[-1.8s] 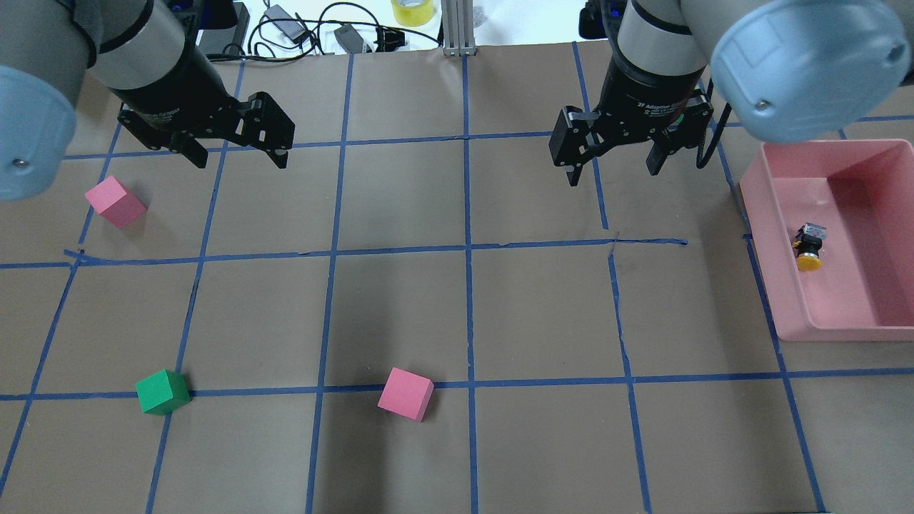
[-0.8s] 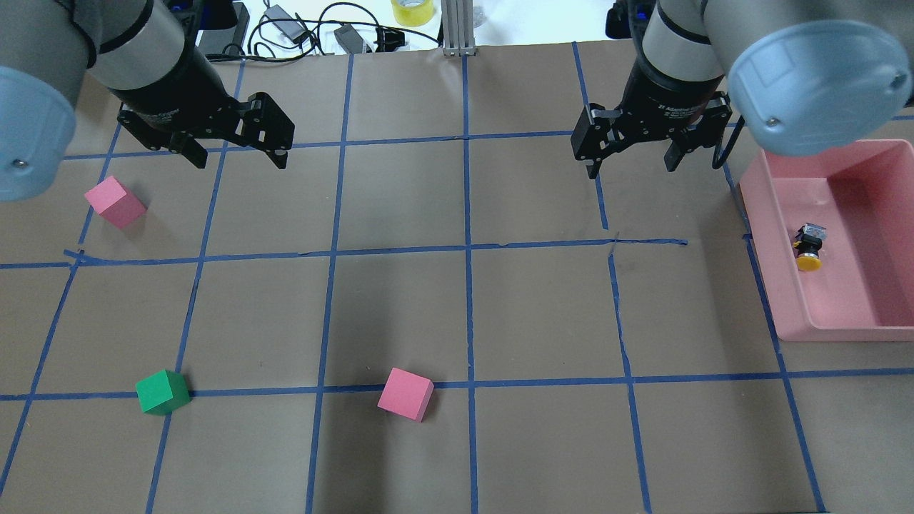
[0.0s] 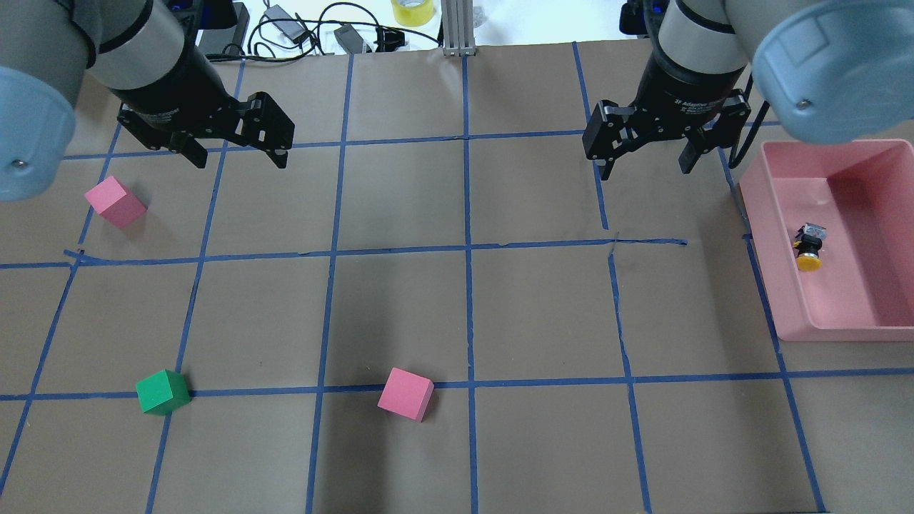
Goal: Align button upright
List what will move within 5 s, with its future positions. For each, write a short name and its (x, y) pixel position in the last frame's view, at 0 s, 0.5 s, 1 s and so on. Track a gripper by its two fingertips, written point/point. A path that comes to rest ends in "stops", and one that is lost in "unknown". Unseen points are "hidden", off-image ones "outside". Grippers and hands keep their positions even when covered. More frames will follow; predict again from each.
black push button with yellow cap: (810, 247) (810, 247) (810, 247) (810, 247) (810, 247) (810, 247) (811, 247) (816, 243) (826, 215) (837, 186) (816, 162)
robot's right gripper: (605, 173)/(680, 168) (626, 154)/(701, 152) (750, 128)/(823, 129) (809, 151)/(874, 151) (804, 192)/(865, 190) (808, 230)/(867, 233) (798, 249)/(854, 254) (804, 258)/(857, 264) (820, 250)/(844, 253) (850, 206)/(875, 210) (805, 163)/(832, 167)

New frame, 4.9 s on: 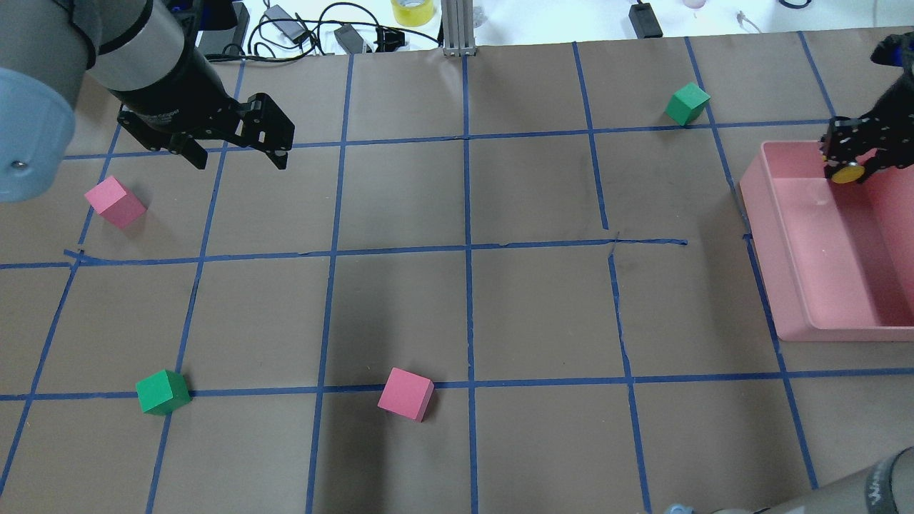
black push button with yellow cap: (845, 163) (684, 161) (531, 160) (476, 179) (457, 191) stops
robot's left gripper: (207, 163)/(281, 162) (207, 163)/(282, 163) (207, 163)/(281, 162) (207, 163)/(281, 162) (207, 163)/(282, 162) (207, 163)/(281, 162) (207, 163)/(282, 162) (207, 163)/(281, 162) (215, 160)/(287, 159) (255, 149)/(322, 151) (310, 185)/(371, 184)
robot's right gripper: (829, 171)/(856, 174) (660, 157)/(685, 160) (523, 168)/(544, 171) (467, 187)/(487, 192) (449, 198)/(469, 202) (447, 208)/(474, 212) (439, 191)/(488, 197) (511, 174)/(566, 175) (596, 170)/(663, 171) (620, 177)/(698, 179) (622, 169)/(703, 171)

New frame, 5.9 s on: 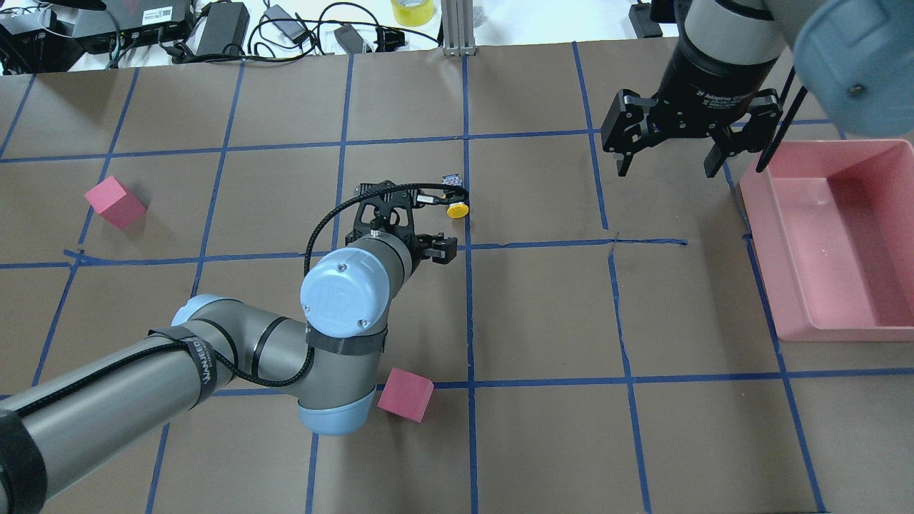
robot's left gripper: (383, 232)/(438, 236) (402, 245)/(453, 245) (416, 239)/(465, 233) (425, 225)/(473, 217) (434, 218)/(478, 210) (439, 217)/(474, 211) (440, 210)/(471, 205) (442, 206)/(467, 203) (446, 199)/(467, 198) (431, 192)/(453, 191) (411, 198)/(434, 196)

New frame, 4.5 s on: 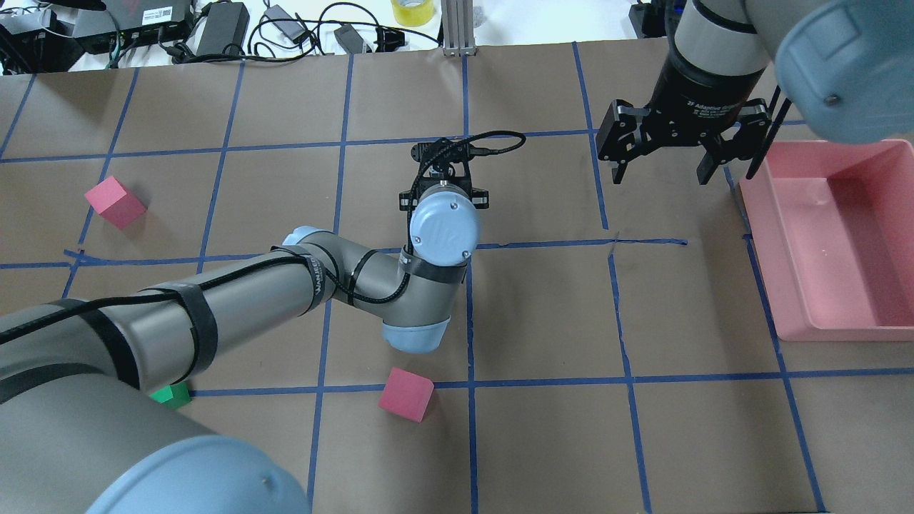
black push button with yellow cap: hidden hidden (449, 210) (458, 226) (468, 241) stops
robot's left gripper: (431, 192)/(453, 191) (411, 198)/(434, 196) (438, 215)/(459, 205) (460, 243)/(476, 227) (463, 248)/(477, 231) (444, 244)/(475, 205) (386, 212)/(426, 172) (268, 199)/(332, 181) (217, 178)/(289, 183) (211, 183)/(285, 188) (212, 155)/(287, 153)

